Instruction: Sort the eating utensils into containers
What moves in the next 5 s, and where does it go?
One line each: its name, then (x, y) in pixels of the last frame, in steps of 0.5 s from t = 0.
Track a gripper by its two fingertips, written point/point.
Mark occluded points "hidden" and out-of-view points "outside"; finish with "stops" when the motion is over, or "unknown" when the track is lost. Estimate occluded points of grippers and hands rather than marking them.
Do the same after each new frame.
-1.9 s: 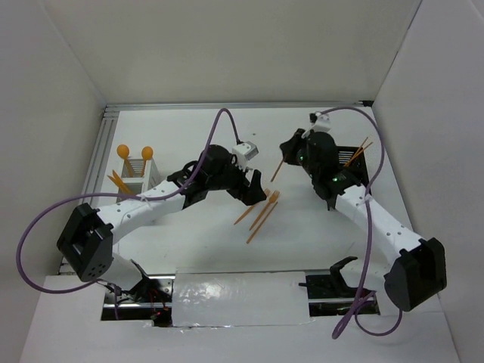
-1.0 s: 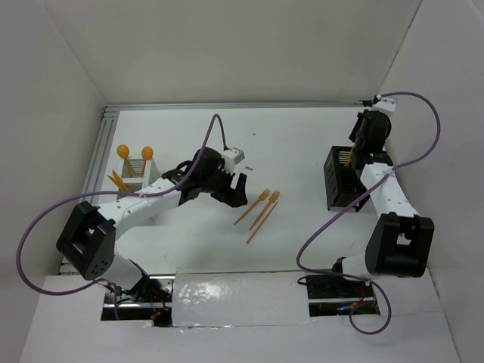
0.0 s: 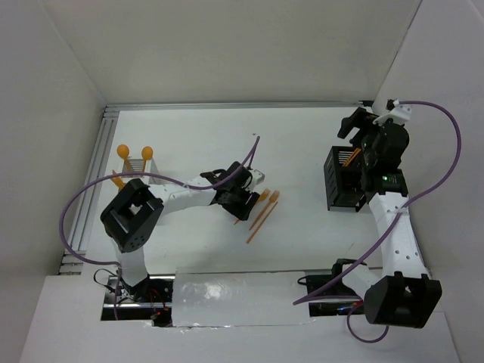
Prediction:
orange plastic fork: (253, 206) (253, 206) (251, 208) (251, 197) (252, 195) (269, 176) (326, 156) hidden hidden hidden (358, 178)
robot's left gripper: (235, 209)/(247, 217) (244, 206)/(253, 213) (255, 207)/(255, 207) (246, 198)/(246, 198) (255, 194)/(255, 194) (255, 186)/(263, 193) (241, 186)/(257, 199) (235, 196)/(252, 208) (237, 200)/(252, 210) (250, 201)/(262, 211) (256, 208)/(263, 215)
robot's right gripper: (344, 119)/(369, 127) (336, 131)/(361, 139) (325, 146)/(346, 157) (294, 160)/(311, 169) (261, 168)/(279, 173) (264, 169)/(264, 169) (340, 131)/(340, 131) (386, 151)/(386, 151) (362, 149)/(387, 164) (346, 144)/(373, 157) (344, 145)/(370, 158)

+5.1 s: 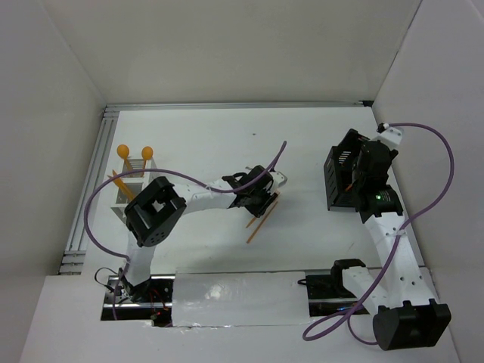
orange plastic fork: (263, 209) (256, 198) (250, 187) (252, 188) (266, 181) (351, 159) (357, 171) (357, 176) stops
robot's left gripper: (258, 208)/(264, 214) (259, 209)/(259, 209) (249, 190)/(249, 190) (253, 190)/(253, 190) (247, 185)/(259, 193) (234, 188)/(248, 196) (237, 195)/(251, 204) (239, 199)/(252, 208) (246, 219)/(257, 230) (255, 223)/(260, 228) (253, 232)/(254, 232)
robot's right gripper: (341, 144)/(367, 157) (319, 142)/(341, 153) (268, 159)/(288, 166) (248, 174)/(261, 176) (264, 166)/(265, 166) (361, 139)/(362, 139) (379, 158)/(380, 159) (363, 151)/(379, 163) (359, 145)/(381, 160) (356, 146)/(378, 161) (351, 145)/(373, 160)

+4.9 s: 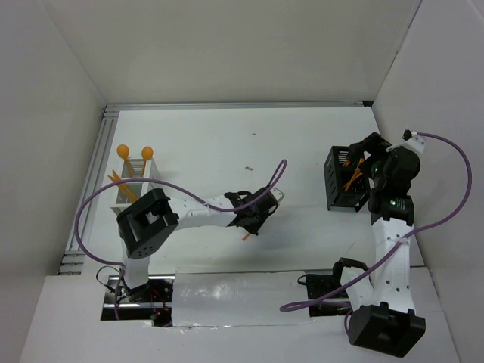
orange chopstick: (259, 220) (251, 227) (258, 211) (268, 192) (289, 170) (348, 152) (355, 152) stops
robot's left gripper: (254, 230)/(255, 230) (242, 245)/(243, 245) (254, 217)/(255, 218) (267, 195)/(268, 196) (257, 194)/(275, 203) (231, 214)/(251, 222) (230, 212)/(250, 219) (231, 212)/(250, 219) (229, 214)/(248, 221) (215, 193)/(233, 199) (185, 168)/(205, 173)
robot's right gripper: (352, 145)/(374, 160) (332, 150)/(352, 162) (280, 165)/(298, 171) (263, 179)/(276, 182) (282, 165)/(282, 165) (355, 131)/(356, 132) (366, 129)/(367, 129) (349, 129)/(366, 134) (347, 121)/(373, 130) (326, 160)/(349, 167) (321, 164)/(343, 169)

